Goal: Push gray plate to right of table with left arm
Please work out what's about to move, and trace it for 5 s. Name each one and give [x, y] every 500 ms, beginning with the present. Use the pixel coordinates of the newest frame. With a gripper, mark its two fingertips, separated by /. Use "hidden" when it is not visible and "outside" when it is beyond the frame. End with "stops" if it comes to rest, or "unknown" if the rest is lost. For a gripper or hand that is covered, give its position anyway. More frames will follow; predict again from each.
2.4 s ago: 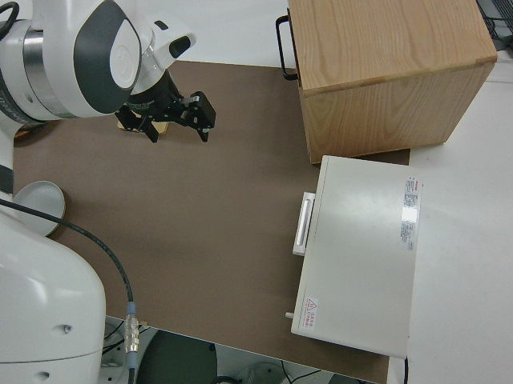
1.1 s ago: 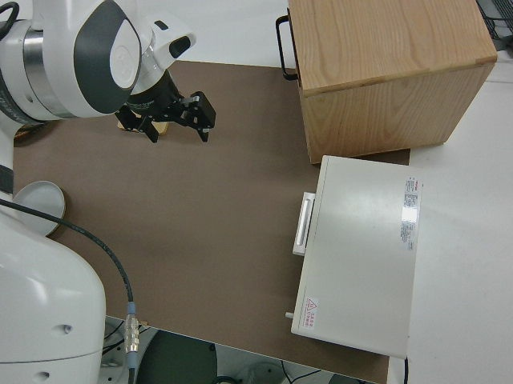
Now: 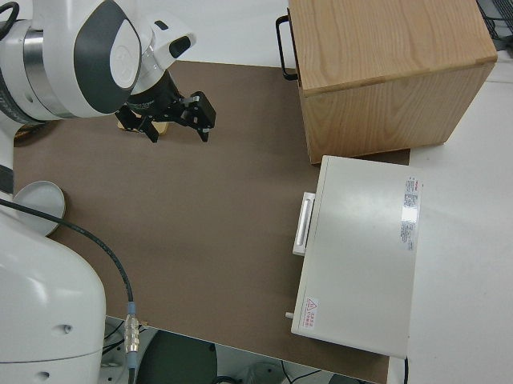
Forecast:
gray plate: [37, 210] [37, 210] [37, 210] [38, 209] [39, 209] [42, 208] [59, 208] [79, 210] [99, 211] [122, 215] [144, 220]
left gripper: outside outside [4, 211]/[18, 204] [10, 211]/[20, 206] [15, 210]/[21, 208] [18, 210]/[22, 208] [34, 213]/[38, 211] [53, 217]/[57, 214] [73, 220]/[76, 218] [95, 226]/[98, 224] [116, 231]/[120, 230]

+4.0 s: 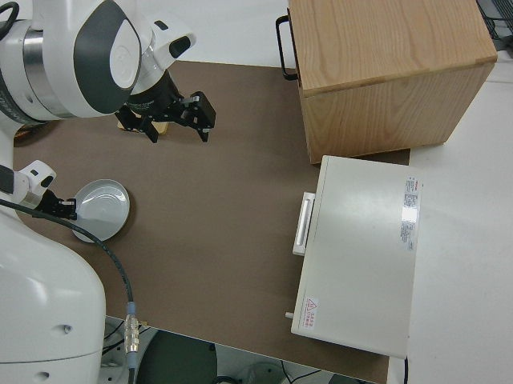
gray plate: [99, 211] [122, 215] [144, 220] [164, 223] [178, 226] [192, 229] [196, 230] stops
left gripper: [73, 220]/[76, 218] [95, 226]/[98, 224] [116, 231]/[120, 230] [135, 237]/[139, 235] [148, 241]/[153, 239] [161, 245]/[167, 243] [144, 234]/[158, 231] [112, 214]/[136, 211] [79, 195]/[115, 191] [33, 164]/[69, 162] outside

